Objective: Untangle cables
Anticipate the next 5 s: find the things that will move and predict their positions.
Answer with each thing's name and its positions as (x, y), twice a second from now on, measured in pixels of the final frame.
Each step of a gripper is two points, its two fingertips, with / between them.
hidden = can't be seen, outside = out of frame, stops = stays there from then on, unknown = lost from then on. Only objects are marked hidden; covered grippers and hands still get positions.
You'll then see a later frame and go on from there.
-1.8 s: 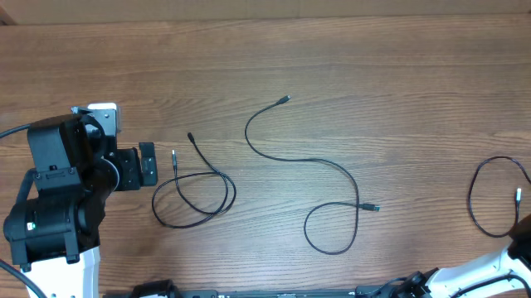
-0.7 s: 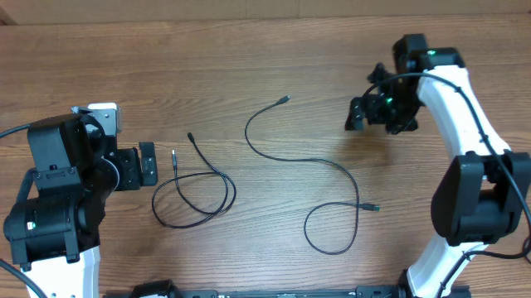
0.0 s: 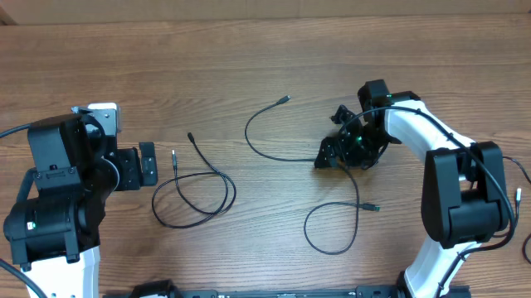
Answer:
long black cable: (319, 182) (319, 184) (314, 186) (319, 172) (357, 123) (421, 100) (474, 144) (516, 176) (515, 165) (501, 164) (498, 164)
robot's right gripper: (318, 164)/(345, 163) (316, 172)/(336, 170) (324, 177)/(331, 177) (333, 173)/(334, 173) (374, 58)/(374, 58) outside outside outside outside outside (459, 69)/(488, 99)

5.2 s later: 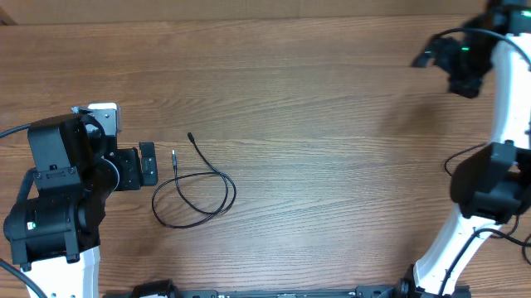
coiled black cable: (197, 190) (197, 190) (197, 190) (197, 190) (197, 190) (197, 190) (197, 190) (197, 189) (202, 180) (248, 138) (368, 87)
robot's right gripper: (410, 65)/(444, 86) (321, 96)/(356, 96) (267, 141)/(298, 127) (231, 163)/(256, 139) (215, 167)/(235, 138) (218, 179)/(234, 150) (214, 185)/(225, 156) (217, 175)/(220, 165) (222, 166)/(222, 166) (271, 125)/(271, 125) (425, 89)/(425, 89)

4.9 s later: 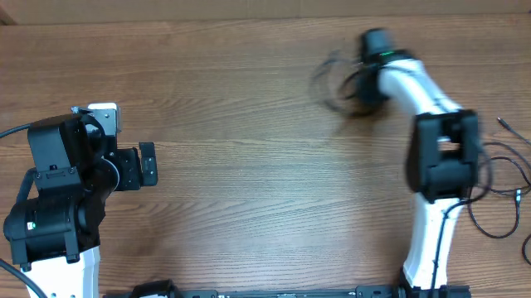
coiled black cable: (345, 86) (461, 88) (503, 92) (499, 94) stops
robot's left gripper: (97, 153)/(150, 150) (97, 153)/(151, 150) (97, 153)/(150, 150) (97, 153)/(150, 150) (97, 153)/(150, 150) (97, 153)/(150, 150) (97, 153)/(150, 150) (97, 153)/(150, 150) (96, 153)/(150, 150) (103, 161)/(159, 162) (135, 160)/(184, 163)
robot's right gripper: (388, 91)/(388, 91) (516, 107)/(516, 107) (508, 105)/(522, 122) (518, 88)/outside (413, 69)/(455, 90) (401, 70)/(444, 88) stops

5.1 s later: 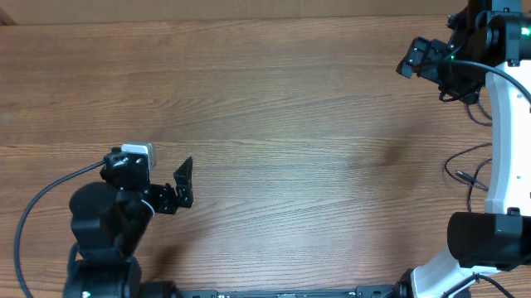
robot's left gripper: (142, 152)/(190, 157) (154, 147)/(202, 162) (133, 153)/(187, 165) (127, 160)/(184, 172) (142, 161)/(189, 166) (140, 177)/(181, 171) stops

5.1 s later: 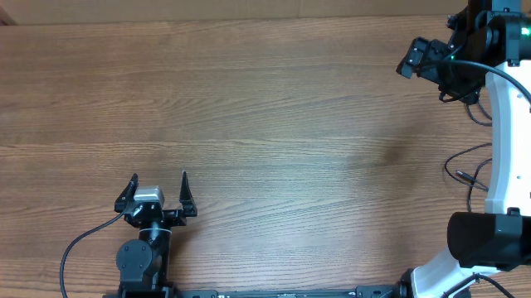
robot's right gripper: (401, 70)/(444, 89) (403, 70)/(446, 89) (419, 53)/(465, 72) (446, 37)/(497, 55) (418, 86)/(462, 95) (410, 110)/(452, 116) (404, 133)/(446, 136) (399, 150)/(440, 152) (396, 163)/(435, 166) (392, 165)/(437, 165) (391, 165)/(438, 164)

